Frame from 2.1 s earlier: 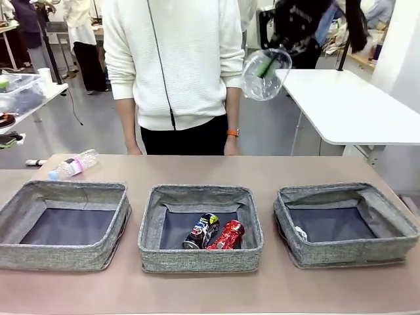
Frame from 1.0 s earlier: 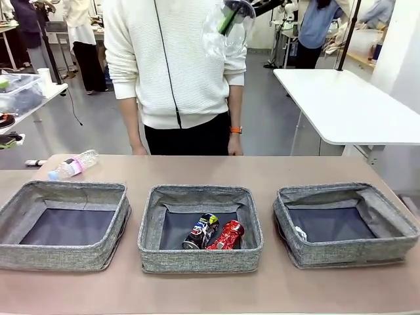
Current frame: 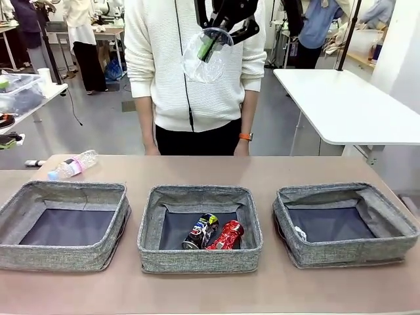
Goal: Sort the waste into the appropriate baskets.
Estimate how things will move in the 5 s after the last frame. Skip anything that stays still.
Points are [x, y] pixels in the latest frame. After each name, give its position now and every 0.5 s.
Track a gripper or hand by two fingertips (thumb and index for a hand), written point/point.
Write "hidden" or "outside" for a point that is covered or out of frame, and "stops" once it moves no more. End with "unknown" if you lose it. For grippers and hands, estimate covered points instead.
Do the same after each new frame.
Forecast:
clear plastic cup: [207, 55] [207, 55] [207, 55] [207, 55] [206, 56] [204, 62] [147, 106] [81, 149] [65, 161] [55, 207] [49, 223]
hand on the left: [159, 161]/[154, 169] [160, 161]/[155, 169] [159, 155]/[153, 163] [144, 135]/[131, 143] [120, 142]/[90, 159] [121, 142]/[90, 157] [121, 142]/[90, 157] [120, 142]/[89, 157] [121, 143]/[90, 158] [122, 143]/[91, 157] [137, 146]/[117, 157]
robot's left gripper: [3, 87]/[12, 141] [3, 87]/[12, 141] [3, 87]/[12, 141] [3, 87]/[12, 141] [3, 87]/[12, 141] [3, 87]/[12, 141] outside outside outside stops
robot's right gripper: [202, 59]/[202, 59] [202, 59]/[202, 58] [202, 59]/[202, 58] [202, 59]/[202, 58] [202, 59]/[202, 58] [202, 59]/[202, 58] [155, 107]/[155, 107] [72, 156]/[71, 156] [67, 161]/[65, 161] [71, 159]/[57, 162] [84, 150]/[54, 156]

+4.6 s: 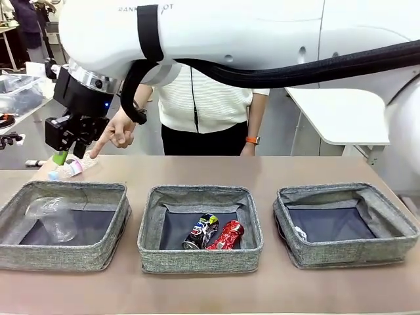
clear plastic cup: [52, 218] [49, 224] [45, 231] [43, 234] stops
hand on the left: [123, 142]/[91, 157] [141, 147]/[124, 157] [159, 151]/[157, 156] [151, 158]/[148, 166] [150, 160]/[145, 169] [152, 160]/[148, 169] [155, 160]/[150, 169] [157, 160]/[152, 169] [159, 160]/[154, 169] stops
hand on the right: [240, 163]/[245, 172] [235, 162]/[239, 172] [229, 162]/[233, 171] [224, 162]/[229, 171] [224, 162]/[229, 171] [225, 162]/[230, 171] [227, 162]/[232, 171] [229, 162]/[234, 171] stops
robot's left gripper: outside outside outside [35, 96]/[47, 156] [61, 99]/[70, 157] [65, 104]/[72, 160] stops
robot's right gripper: [75, 156]/[55, 161] [86, 149]/[53, 156] [108, 139]/[71, 130] [203, 118]/[182, 80] [228, 126]/[213, 84] [228, 126]/[213, 84] [228, 126]/[213, 84] [252, 138]/[243, 95] [294, 129]/[293, 82] [347, 157]/[364, 103] [332, 154]/[347, 101]

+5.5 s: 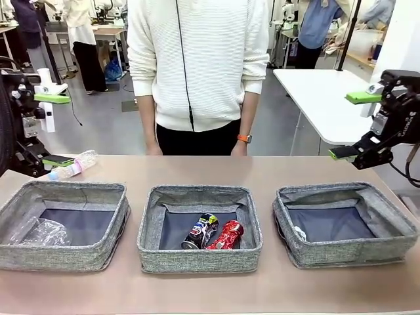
hand on the left: [162, 160]/[157, 169] [150, 136]/[146, 140] [125, 123]/[100, 136] [125, 124]/[101, 136] [126, 124]/[101, 137] [127, 124]/[102, 137] [127, 124]/[102, 137] [127, 124]/[102, 136] [128, 124]/[103, 137] stops
robot's left gripper: [64, 103]/[71, 160] [64, 103]/[71, 160] [64, 103]/[71, 160] [76, 136]/[65, 180] [65, 140]/[47, 145] [66, 118]/[53, 98] [67, 124]/[53, 104] [70, 135]/[55, 116] [68, 148]/[55, 132] [81, 165]/[69, 153] [85, 170]/[72, 159]

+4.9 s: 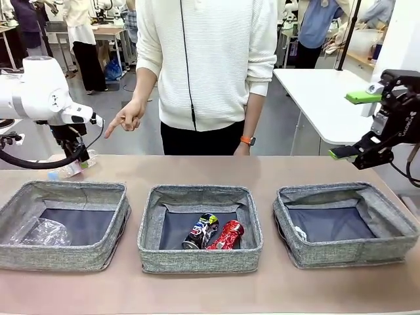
plastic bottle with blue cap: [74, 165] [74, 165] [74, 165] [74, 162] [74, 149] [74, 135] [80, 121] [95, 104] [158, 70] [188, 53] [195, 47]
hand on the left: [129, 124]/[106, 138] [128, 124]/[105, 138] [127, 125]/[104, 139] [128, 128]/[106, 141] [135, 140]/[120, 152] [143, 152]/[134, 162] [147, 159]/[142, 169] [148, 159]/[143, 169] [147, 159]/[142, 169] [149, 159]/[144, 168] [152, 158]/[147, 167]
hand on the right: [234, 163]/[238, 172] [233, 163]/[238, 172] [232, 163]/[237, 172] [231, 163]/[236, 172] [227, 162]/[232, 171] [223, 161]/[229, 170] stops
robot's left gripper: [83, 169]/[71, 158] [81, 167]/[79, 165] [78, 165]/[77, 164] [79, 165]/[76, 163] [57, 141]/[53, 139] [61, 122]/[53, 124] [77, 124]/[69, 127] [103, 101]/[96, 104] [173, 62]/[164, 65] [211, 37]/[201, 40] [213, 36]/[203, 39]

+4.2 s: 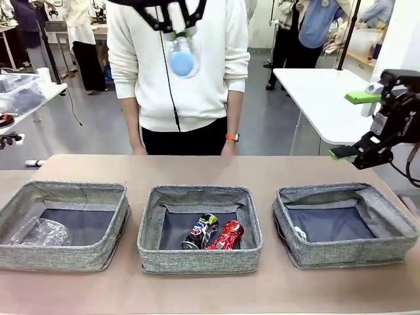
plastic bottle with blue cap: [183, 56] [191, 51] [198, 45] [206, 39] [206, 39] [206, 39] [178, 52] [150, 65] [123, 85] [96, 134] [69, 183]
hand on the left: [147, 159]/[142, 169] [150, 158]/[145, 168] [153, 157]/[148, 166] [156, 156]/[151, 165] [138, 146]/[122, 157] [120, 136]/[93, 148] [120, 137]/[92, 150] [120, 138]/[92, 151] [119, 139]/[91, 152] stops
robot's left gripper: [194, 54]/[184, 56] [213, 39]/[203, 41] [213, 35]/[203, 38] [213, 36]/[203, 38] [213, 36]/[203, 38] [213, 36]/[203, 38] [213, 36]/[203, 38] [212, 37]/[201, 40] [119, 85]/[110, 87] [63, 196]/[54, 199] [59, 204]/[47, 210]

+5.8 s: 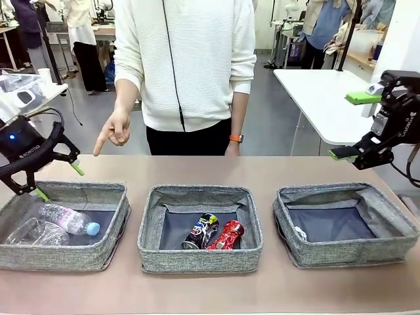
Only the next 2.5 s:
hand on the left: [121, 140]/[95, 156] [158, 137]/[154, 142] [153, 155]/[148, 163] [150, 159]/[144, 169] [159, 159]/[154, 168] [167, 157]/[161, 167]
hand on the right: [225, 161]/[230, 171] [224, 161]/[229, 170] [222, 160]/[227, 169] [224, 161]/[230, 170] [232, 162]/[237, 171] [240, 163]/[244, 173]
robot's left gripper: [80, 178]/[51, 199] [88, 120]/[70, 156] [57, 85]/[73, 130] [60, 85]/[70, 127] stops

